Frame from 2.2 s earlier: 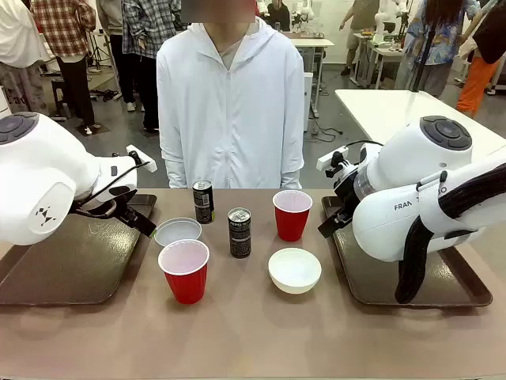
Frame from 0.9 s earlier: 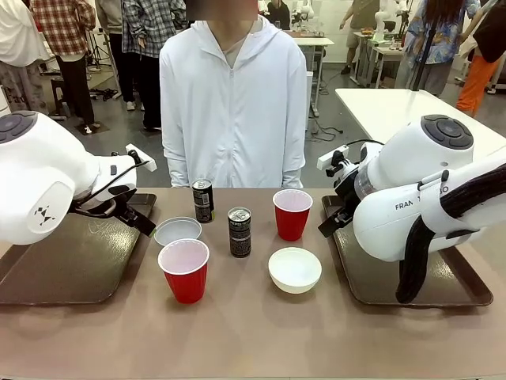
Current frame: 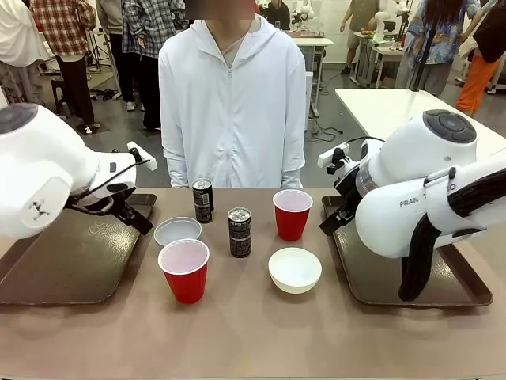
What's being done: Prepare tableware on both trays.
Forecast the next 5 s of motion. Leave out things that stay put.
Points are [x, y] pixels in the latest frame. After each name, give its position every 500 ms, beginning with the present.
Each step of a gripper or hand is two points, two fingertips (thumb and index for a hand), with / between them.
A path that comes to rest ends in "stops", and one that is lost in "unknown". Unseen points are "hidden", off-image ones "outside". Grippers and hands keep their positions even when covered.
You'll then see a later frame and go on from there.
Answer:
robot's left gripper: [149, 233]/[124, 215] [102, 246]/[81, 221] [77, 253]/[56, 227] [67, 235]/[50, 223] [11, 185]/[8, 203] [5, 167]/[2, 191] [0, 171]/outside [0, 186]/outside stops
robot's right gripper: [350, 214]/[324, 232] [388, 208]/[357, 227] [424, 208]/[389, 230] [419, 211]/[389, 213] [470, 190]/[454, 165] [498, 214]/[484, 186] outside/[503, 176] stops

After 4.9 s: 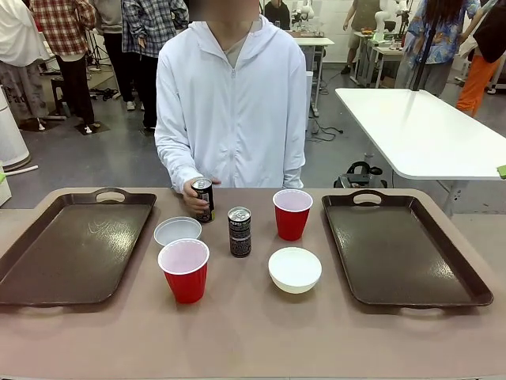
black Pepsi can: [203, 201] [203, 199] [211, 113] [197, 125] [142, 155] [66, 193] [60, 199] stops
hand on the left: [220, 181]/[198, 196] [217, 192]/[206, 203] [232, 104]/[219, 120] [212, 114]/[205, 126] [151, 148]/[139, 151] [76, 195]/[49, 189] [73, 201]/[42, 199] outside outside outside outside
robot's right gripper: outside/[500, 175] outside/[500, 175] outside/[504, 175] [484, 205]/[444, 180] [418, 209]/[378, 191] [425, 208]/[385, 189] [390, 225]/[349, 209] [346, 249]/[305, 241] [344, 252]/[303, 244] [334, 278]/[303, 277] [324, 277]/[305, 276]

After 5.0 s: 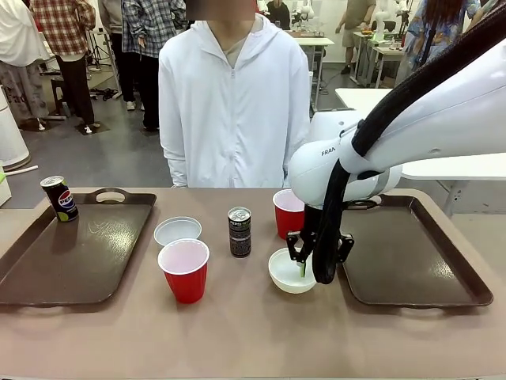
red plastic cup: [292, 215] [292, 215] [292, 215] [293, 217] [320, 216] [354, 213] [387, 210] [394, 210] stops
white bowl: [295, 270] [293, 268] [293, 266] [322, 244] [339, 246] [353, 255] [367, 264] [396, 247] [397, 259] [392, 266] [391, 267]
hand on the right: outside [276, 164]/[274, 177] [291, 188]/[310, 203] [286, 200]/[313, 213] [310, 197]/[338, 208] [341, 191]/[370, 199] [372, 185]/[402, 190] outside outside outside outside
robot's right gripper: [324, 277]/[305, 276] [317, 274]/[313, 274] [319, 268]/[318, 268] [343, 241]/[341, 241] [407, 244]/[405, 244] [406, 263]/[405, 263] [399, 270]/[397, 270] [424, 252]/[422, 252] [425, 267]/[423, 267] [437, 269]/[396, 261] [431, 247]/[397, 242]

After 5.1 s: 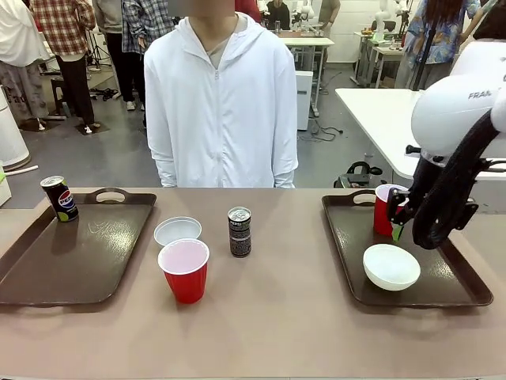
red plastic cup: [184, 270] [184, 270] [184, 270] [184, 270] [183, 270] [183, 269] [178, 148] [205, 63] [187, 102] [130, 161] [96, 196]
hand on the left: outside outside outside [180, 219]/[147, 258] [186, 232]/[155, 268] [192, 245]/[163, 277] [195, 155]/[179, 177] [224, 66]/[225, 72] [191, 98]/[186, 106] [142, 155]/[123, 158] [115, 187]/[88, 186]
robot's left gripper: outside outside outside [5, 181]/outside [53, 171]/[11, 174] [70, 201]/[27, 199] [78, 234]/[40, 233] [15, 280]/outside [36, 265]/outside [87, 241]/[49, 239] [133, 226]/[95, 224]
robot's right gripper: [435, 243]/[395, 237] [443, 237]/[398, 231] [442, 239]/[397, 232] [442, 240]/[397, 233] [475, 249]/[432, 229] outside outside stops

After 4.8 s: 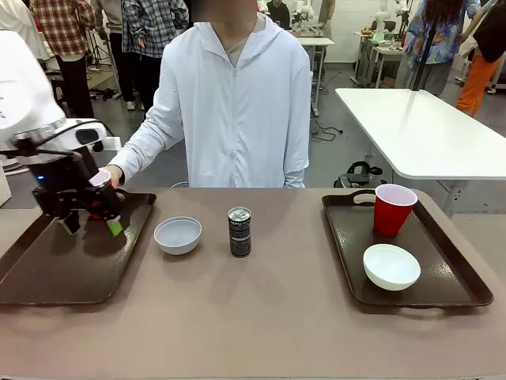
black Pepsi can: [240, 232] [240, 232] [240, 232] [240, 232] [240, 232] [240, 232] [240, 232] [240, 232] [240, 232] [238, 217] [235, 178]
light grey bowl: [178, 236] [178, 236] [178, 236] [178, 236] [178, 236] [178, 236] [179, 236] [174, 232] [145, 222] [106, 218] [91, 217]
hand on the right: outside outside outside outside outside outside outside outside [250, 192]/[256, 202] [225, 208]/[238, 221] [222, 177]/[230, 185]
robot's left gripper: [116, 234]/[78, 232] [151, 213]/[114, 209] [166, 216]/[133, 210] [169, 219]/[136, 213] [171, 227]/[139, 222] [167, 235]/[159, 235] [166, 235]/[158, 234] [158, 231]/[157, 231] [124, 215]/[123, 215] [69, 218]/[68, 218] [55, 217]/[53, 218]

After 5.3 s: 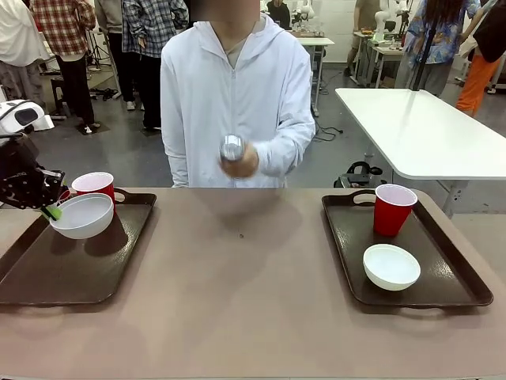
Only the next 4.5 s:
black Pepsi can: [233, 155] [253, 139] [292, 143] [339, 195] [357, 221] stops
light grey bowl: [81, 216] [76, 229] [73, 241] [77, 250] [79, 258] stops
hand on the right: [221, 158]/[225, 164] [246, 134]/[250, 140] [283, 132]/[294, 137] [325, 188]/[349, 190] [332, 196]/[349, 198] outside outside outside outside outside
robot's left gripper: [55, 218]/[54, 218] [47, 234]/[46, 234] [47, 242]/[45, 243] [50, 250]/[49, 251] [69, 255]/[36, 257] [62, 243]/[36, 244] [55, 229]/[9, 231] [41, 211]/outside [43, 214]/outside [43, 214]/outside

